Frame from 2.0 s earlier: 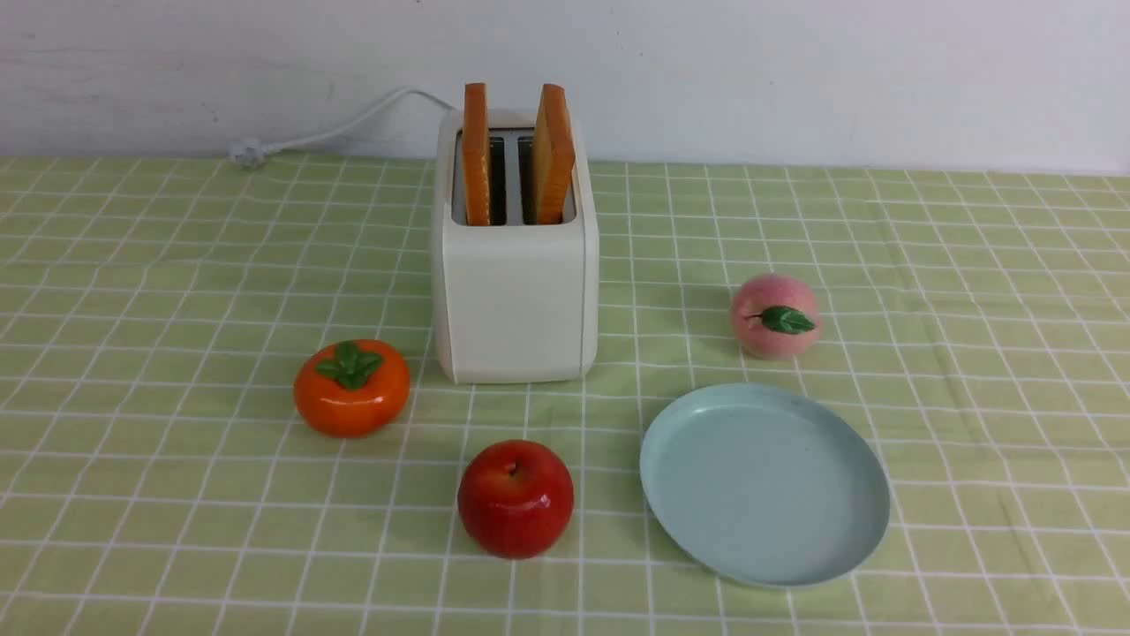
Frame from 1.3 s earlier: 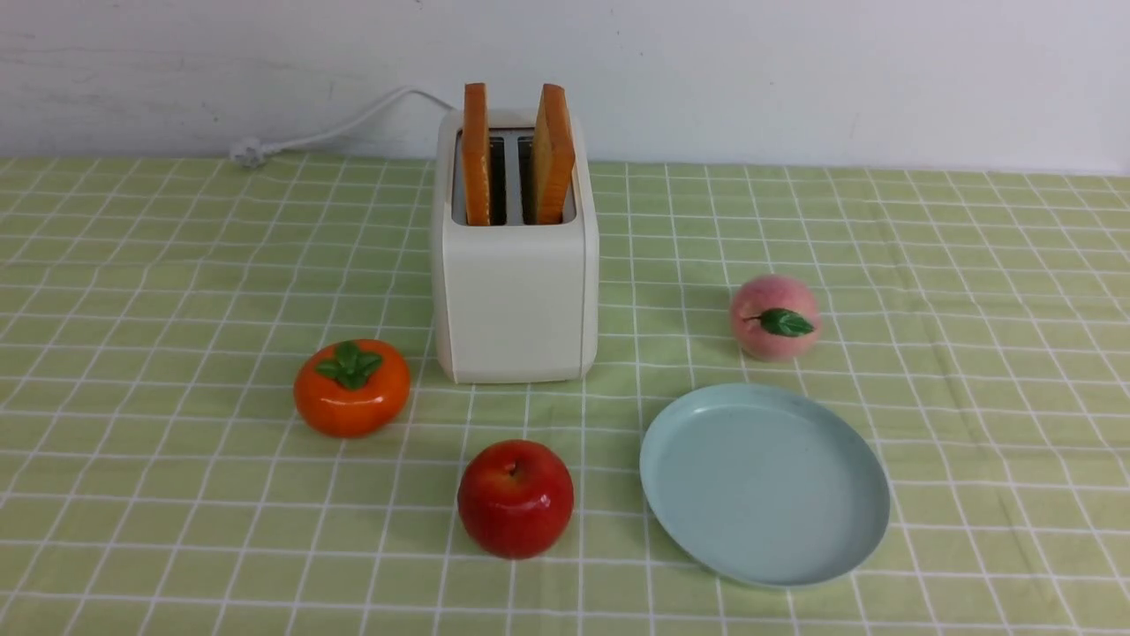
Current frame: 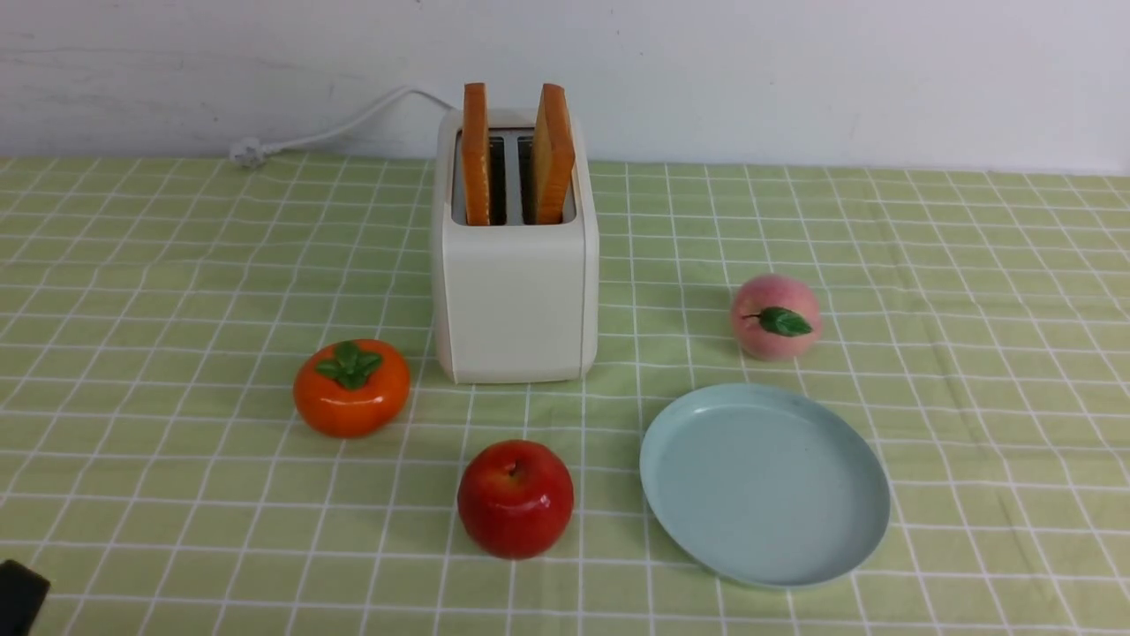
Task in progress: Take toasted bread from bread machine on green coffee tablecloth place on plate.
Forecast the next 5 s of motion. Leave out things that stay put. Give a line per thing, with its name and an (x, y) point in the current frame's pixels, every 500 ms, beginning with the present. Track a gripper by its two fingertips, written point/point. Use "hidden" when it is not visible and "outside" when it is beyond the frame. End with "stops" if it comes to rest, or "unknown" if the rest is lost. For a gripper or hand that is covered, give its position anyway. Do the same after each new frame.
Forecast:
toasted bread slice: (477, 164) (477, 164) (477, 164) (477, 164) (477, 164) (477, 164) (477, 164) (488, 163) (463, 87) (671, 47) (768, 325)
robot's left gripper: (6, 601)/(34, 586) outside (27, 345)/(27, 345) (298, 204)/(298, 204) (477, 244)/(477, 244) (466, 200)/(466, 200) (453, 145)/(516, 158) (483, 143)/(512, 149) (454, 32)/(471, 33) outside (801, 334)/(818, 338)
robot's right gripper: outside outside outside (1117, 401)/(1120, 400) outside outside (1093, 477)/(1099, 474) (1091, 478)/(1099, 474) (1102, 460)/(1110, 456) outside (1104, 539)/(1112, 531)

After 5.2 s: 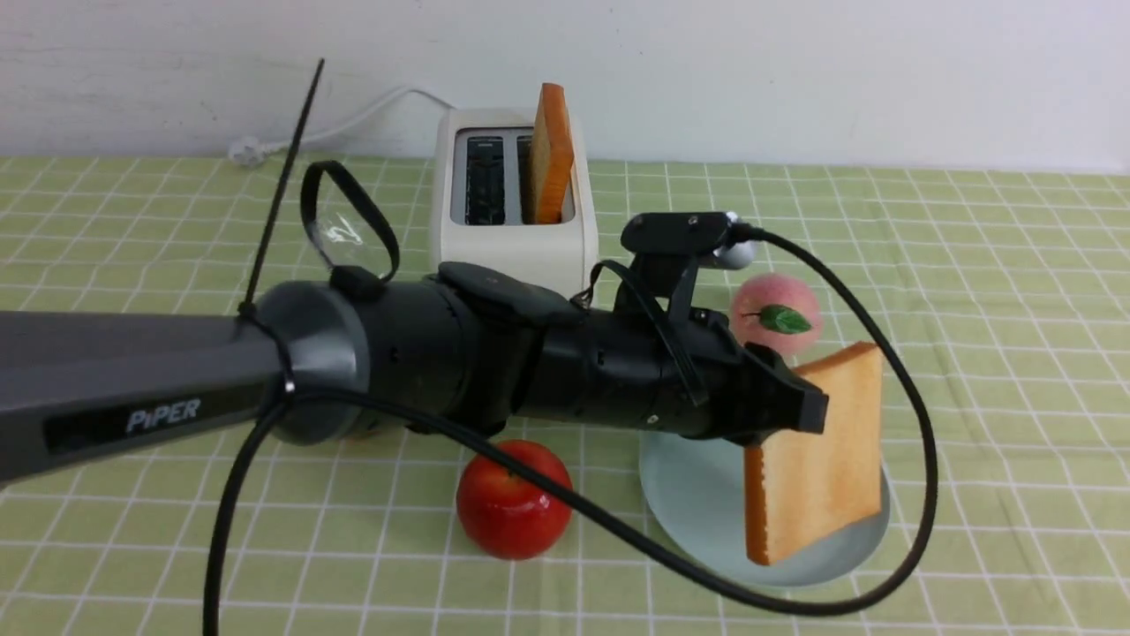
toasted bread slice: (814, 454) (793, 461) (771, 469) (765, 479) stops
toasted bread slice: (553, 163) (553, 163) (553, 163) (553, 163) (553, 163) (553, 163) (553, 163) (548, 160) (542, 158) (636, 122) (806, 164)
robot's left gripper: (798, 397)/(814, 401) (793, 426)/(808, 428) (737, 368)/(811, 386) (720, 166)/(785, 178) (367, 252)/(367, 252) (57, 464)/(57, 464) (86, 496)/(86, 496) (88, 498)/(88, 498) (86, 497)/(86, 497) (89, 499)/(89, 499) (101, 506)/(101, 506)
robot's right gripper: outside outside outside outside (1105, 516)/(1108, 514) (802, 289)/(805, 288) (584, 144)/(645, 141) (527, 156)/(579, 154) (534, 152)/(551, 149) outside (870, 60)/(891, 54)

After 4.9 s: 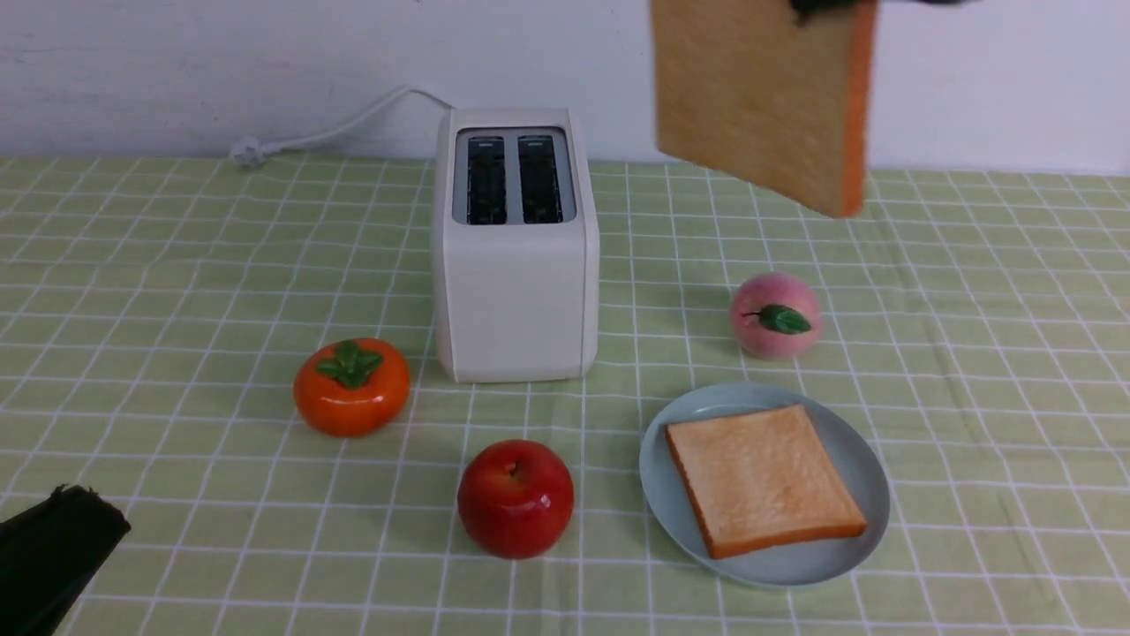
toasted bread slice: (763, 76) (847, 372) (768, 426) (755, 453) (765, 475) stops
robot's right gripper: outside (883, 339)/(903, 338) (787, 349)/(799, 356) (799, 394)/(836, 405) (1029, 299)/(1051, 296) outside outside outside outside outside outside

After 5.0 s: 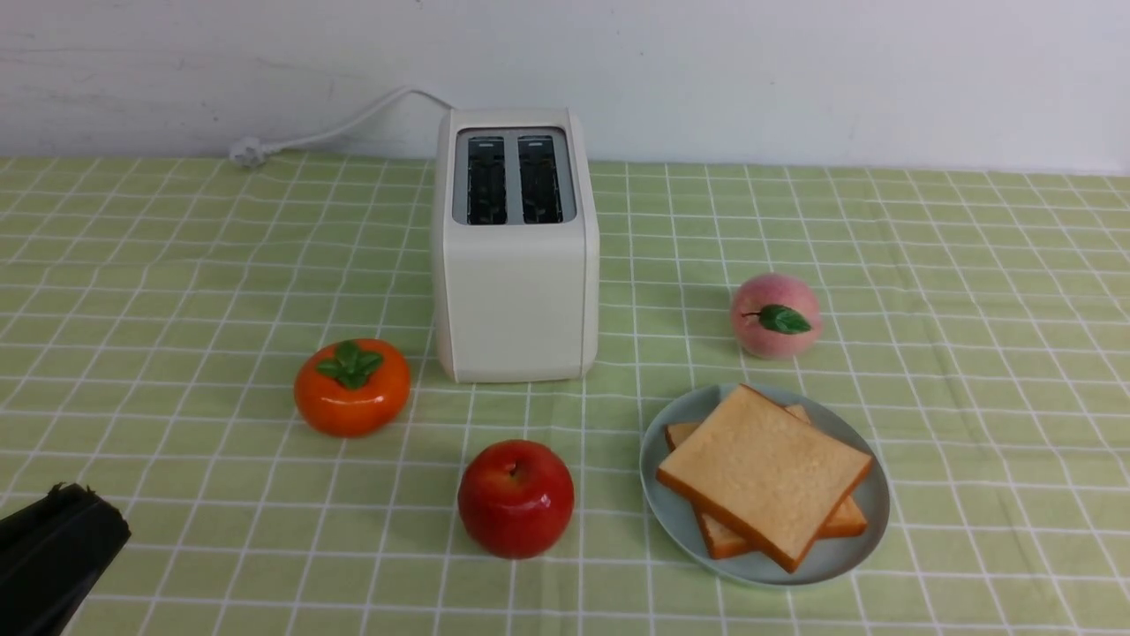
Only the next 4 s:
robot's left gripper: (95, 503)/(108, 511) (101, 507)/(114, 516) (203, 622)/(203, 622) (146, 551)/(146, 551) (7, 578)/(7, 578) outside stops

